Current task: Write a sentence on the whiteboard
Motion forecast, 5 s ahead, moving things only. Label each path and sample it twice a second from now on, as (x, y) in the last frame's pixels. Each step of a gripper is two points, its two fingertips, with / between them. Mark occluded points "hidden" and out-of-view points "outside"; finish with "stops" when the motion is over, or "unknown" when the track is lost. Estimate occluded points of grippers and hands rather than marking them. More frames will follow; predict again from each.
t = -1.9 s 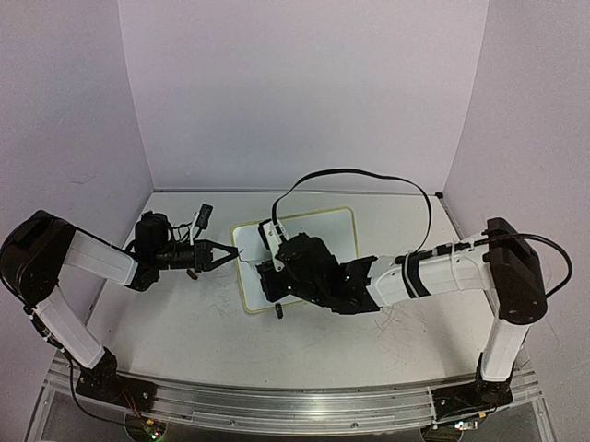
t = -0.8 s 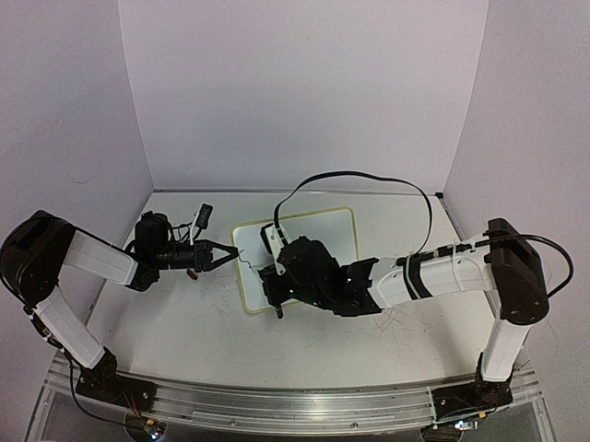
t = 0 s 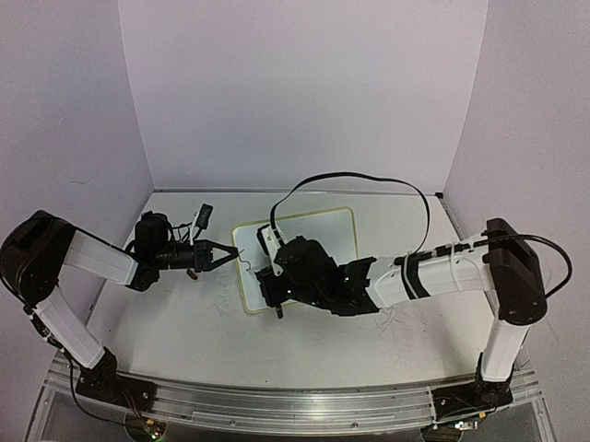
whiteboard marker: (259, 274) (257, 277) (272, 277) (263, 265) (262, 263) (261, 264) (262, 264) (262, 267) (262, 271) stops
right gripper: (256, 276)/(257, 272) (255, 278)/(256, 273) (270, 279)/(271, 274) (261, 267)/(262, 262) (259, 265)/(260, 261) (258, 266)/(259, 262) (258, 266)/(260, 262) (259, 269)/(260, 264) (259, 272)/(261, 268) stops

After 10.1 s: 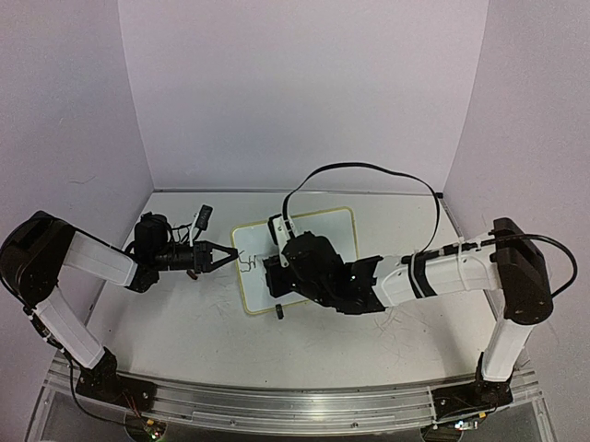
whiteboard marker: (266, 262) (267, 262) (269, 269) (271, 275) (284, 268) (281, 259) (277, 266) (276, 267) (274, 265) stops
right gripper: (264, 264)/(265, 260) (265, 264)/(265, 260) (267, 270)/(268, 266) (269, 276)/(270, 272) (281, 270)/(283, 266) (279, 262)/(281, 258) (275, 268)/(276, 263) (274, 268)/(275, 264) (272, 267)/(272, 262) (267, 265)/(268, 260) (267, 264)/(268, 260)

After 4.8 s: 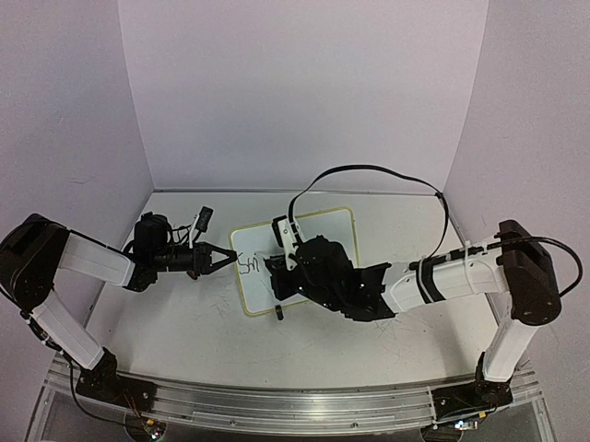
whiteboard marker: (268, 262) (272, 263) (270, 263) (274, 268) (272, 265) (272, 265) (271, 266) (271, 266) (274, 272) (275, 275) (275, 261)
right gripper: (265, 263)/(266, 259) (269, 265)/(270, 261) (267, 265)/(268, 261) (271, 270)/(272, 265) (269, 267)/(270, 262) (269, 267)/(270, 263) (267, 268)/(269, 263) (268, 268)/(269, 263) (271, 274)/(272, 269) (272, 277)/(273, 272) (273, 263)/(273, 259)

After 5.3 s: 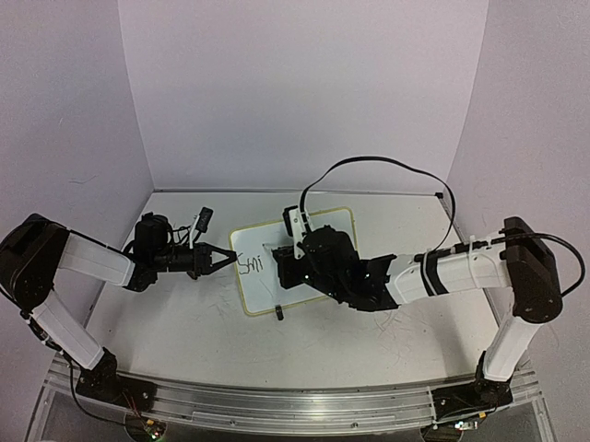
whiteboard marker: (276, 252) (275, 255) (276, 260) (275, 257) (274, 256) (273, 258) (274, 264) (275, 270) (276, 275) (279, 269) (279, 268)
right gripper: (273, 254)/(274, 250) (272, 256)/(273, 252) (273, 262)/(274, 257) (272, 259)/(273, 255) (270, 258)/(272, 253) (270, 260)/(271, 255) (271, 266)/(272, 262) (272, 272)/(274, 268) (273, 276)/(275, 272) (276, 271)/(277, 267) (276, 270)/(277, 265)

